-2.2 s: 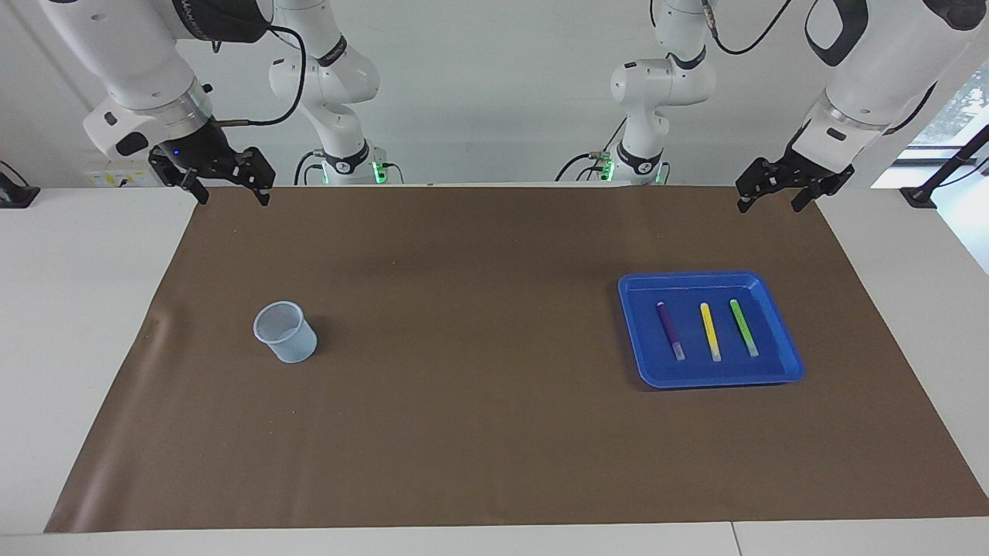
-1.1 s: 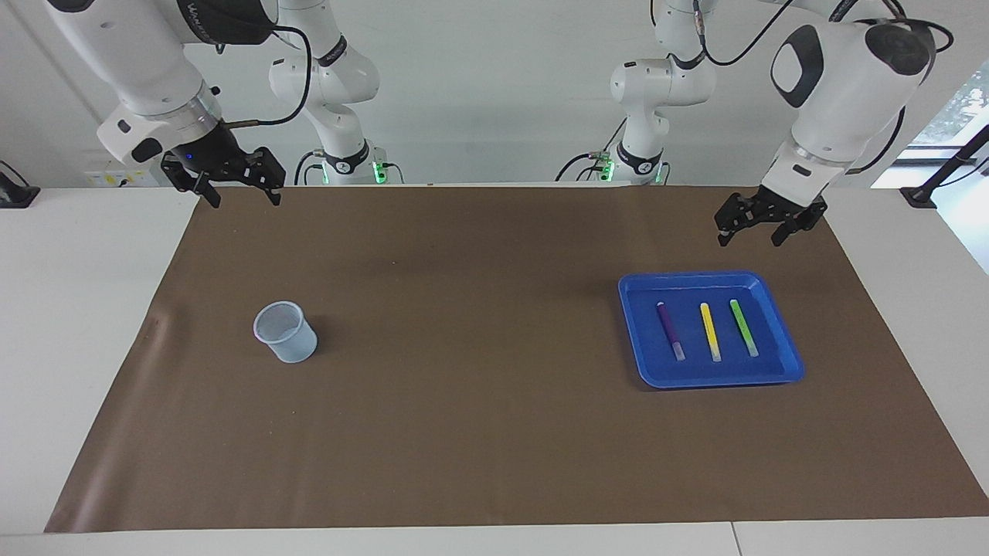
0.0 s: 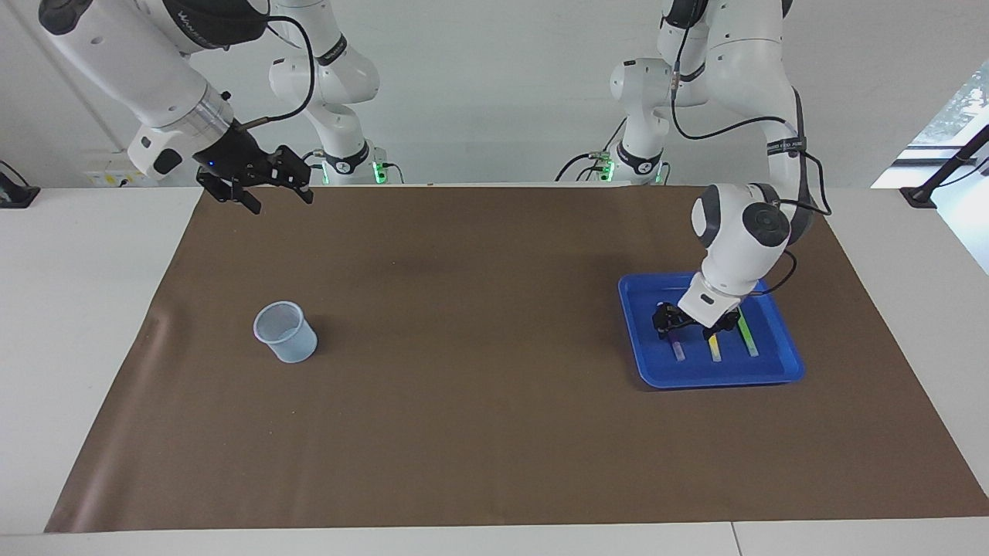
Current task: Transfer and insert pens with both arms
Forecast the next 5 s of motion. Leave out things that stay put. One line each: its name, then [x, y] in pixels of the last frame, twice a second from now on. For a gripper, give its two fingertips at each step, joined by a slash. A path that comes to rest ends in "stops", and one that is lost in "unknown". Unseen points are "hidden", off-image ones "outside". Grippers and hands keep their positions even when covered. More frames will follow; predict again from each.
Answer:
purple pen: [671, 330] [671, 330] [677, 322] [659, 308] [591, 288] [500, 269] [454, 255] [443, 253] stops
robot's left gripper: [661, 337]/[703, 337] [664, 339]/[681, 339] [670, 338]/[677, 338] [673, 314]/[680, 313] [594, 296]/[599, 292] [500, 281]/[503, 276] [457, 261]/[460, 256] [450, 263]/[452, 258] stops
robot's right gripper: [261, 209]/[309, 199] [312, 215]/[348, 200] [329, 211]/[359, 196] [347, 208]/[372, 193] [361, 214]/[379, 200] [409, 236]/[424, 224] [410, 240]/[424, 232] [421, 237]/[434, 230] [424, 238]/[434, 233] [422, 242]/[431, 238] [425, 246]/[428, 245]

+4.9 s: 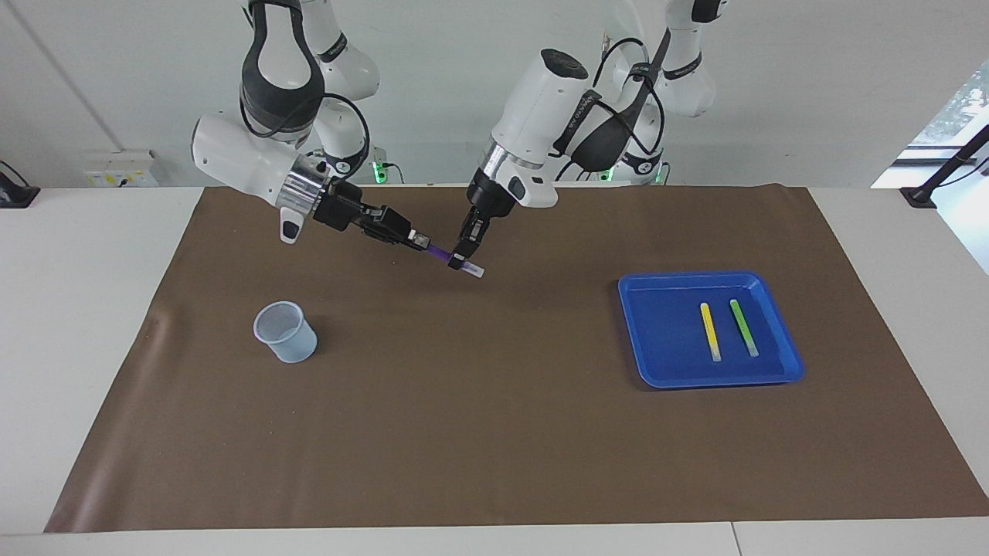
purple pen: [447, 256] [447, 258] [432, 255] [347, 263] [274, 291] [272, 306] [278, 316] [276, 322] stops
yellow pen: [711, 332] [711, 332] [711, 332] [711, 332] [711, 332] [711, 332] [711, 332] [707, 327] [672, 315] [612, 297] [552, 279]
robot's left gripper: [453, 267]/[454, 262] [453, 267]/[455, 262] [456, 270]/[473, 252] [533, 297]/[566, 280] [634, 318]/[675, 313] [691, 329]/[733, 331] [689, 336]/[727, 339] [702, 337]/[709, 338] [701, 322]/[708, 322] [666, 303]/[673, 301] [570, 287]/[574, 282]
robot's right gripper: [424, 246]/[429, 244] [425, 246]/[428, 245] [411, 245]/[416, 243] [327, 253]/[336, 249] [252, 282]/[264, 276] [250, 297]/[260, 292] [263, 307]/[273, 302] [250, 310]/[282, 295] [273, 288]/[318, 262] [336, 255]/[369, 236] [367, 235]/[388, 223]

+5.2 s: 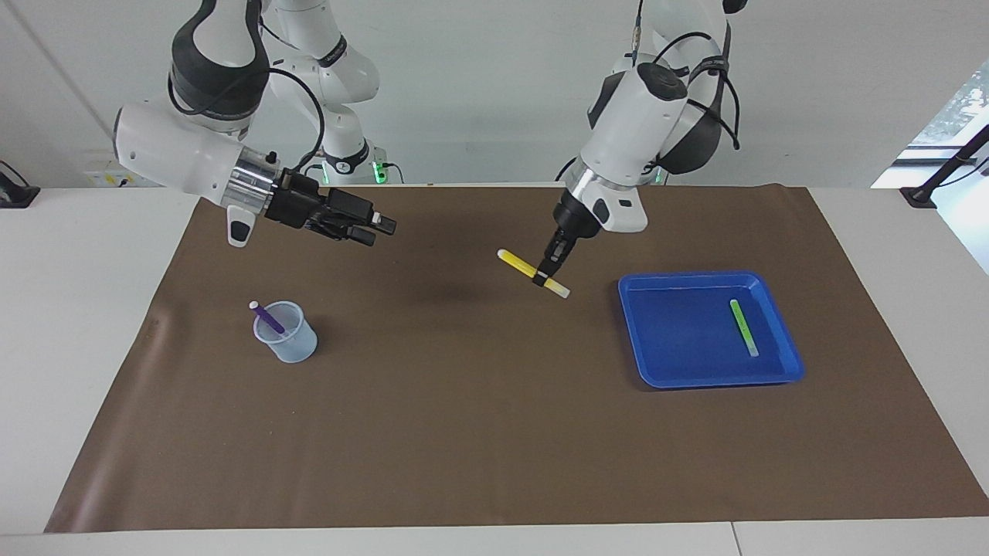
yellow pen: [533, 273] [461, 255] [450, 259] [443, 257] [441, 256] [442, 256] [432, 256] [396, 259] [310, 279] [281, 302] [285, 313]
robot's left gripper: [537, 283]/[539, 278] [466, 264]/[466, 259] [456, 269]/[456, 264] [448, 266]/[449, 261] [448, 266]/[448, 261] [448, 265]/[448, 261] [450, 271]/[452, 257] [504, 292]/[525, 270] [611, 322]/[646, 313] [706, 334]/[746, 332] [717, 338]/[756, 337]
robot's right gripper: [375, 240]/[394, 229] [401, 243]/[418, 234] [403, 241]/[418, 233] [417, 243]/[428, 237] [421, 244]/[425, 242] [421, 244]/[424, 242] [420, 244]/[423, 242] [381, 246]/[388, 244] [281, 271]/[291, 266] [265, 293]/[275, 289] [275, 302]/[284, 297]

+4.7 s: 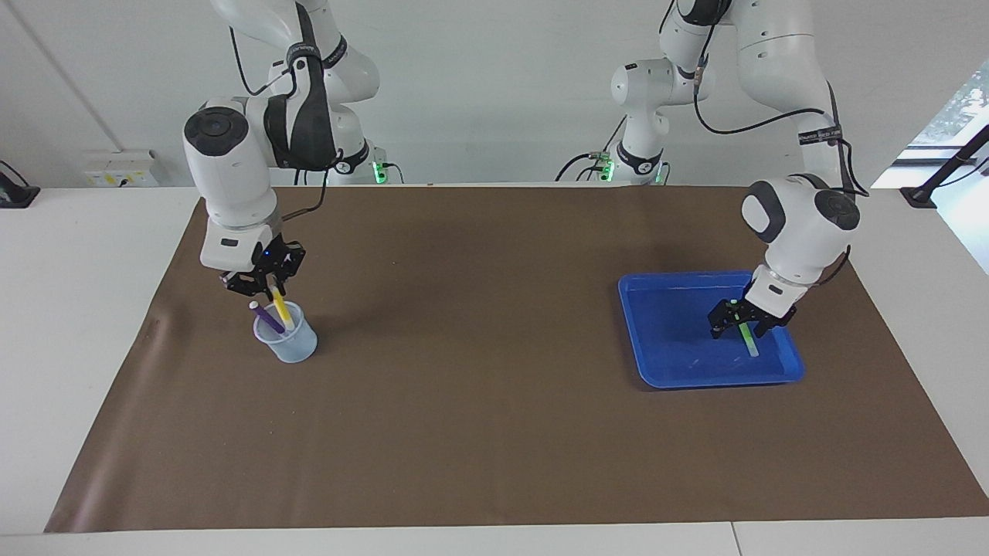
green pen: [743, 327] [743, 327] [743, 326] [739, 316] [685, 298] [585, 283] [509, 271] [468, 260] [459, 260] stops
robot's left gripper: [715, 336]/[755, 335] [722, 335]/[760, 334] [740, 335]/[748, 335] [738, 324]/[745, 324] [690, 306]/[697, 303] [589, 292]/[594, 288] [503, 276]/[505, 271] [467, 265]/[468, 260] stops
robot's right gripper: [270, 297]/[279, 293] [276, 306]/[285, 302] [269, 309]/[278, 305] [263, 311]/[282, 302] [258, 307]/[292, 291] [307, 281]/[339, 261] [369, 266]/[394, 251] [407, 265]/[427, 255] [417, 260]/[435, 252] [427, 256]/[444, 249] [434, 255]/[443, 251]

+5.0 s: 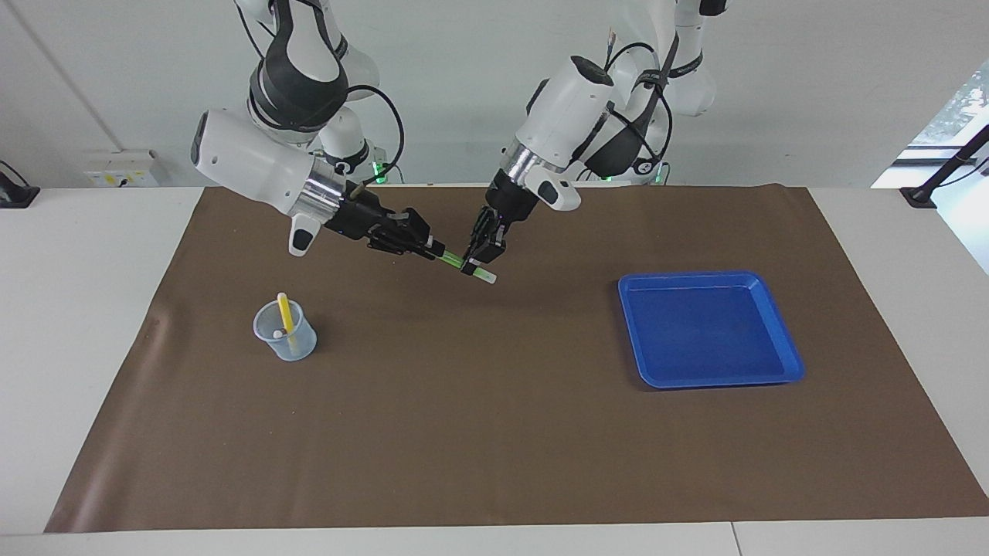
green pen: [459, 263] [456, 264] [399, 268] [310, 283] [286, 294] [282, 299] [283, 304] [289, 312] [295, 320] stops
robot's left gripper: [465, 272]/[465, 267] [465, 274]/[465, 269] [481, 286]/[487, 268] [558, 296]/[585, 279] [661, 274]/[700, 268] [712, 246]/[756, 242] [733, 213]/[780, 211] [737, 208]/[785, 207] stops
robot's right gripper: [435, 255]/[443, 251] [437, 254]/[443, 251] [410, 258]/[417, 255] [298, 275]/[308, 270] [270, 283]/[280, 277] [269, 289]/[279, 284] [268, 293]/[277, 288] [271, 297]/[283, 291] [241, 289]/[290, 263] [222, 233]/[278, 214] [200, 205]/[259, 191]

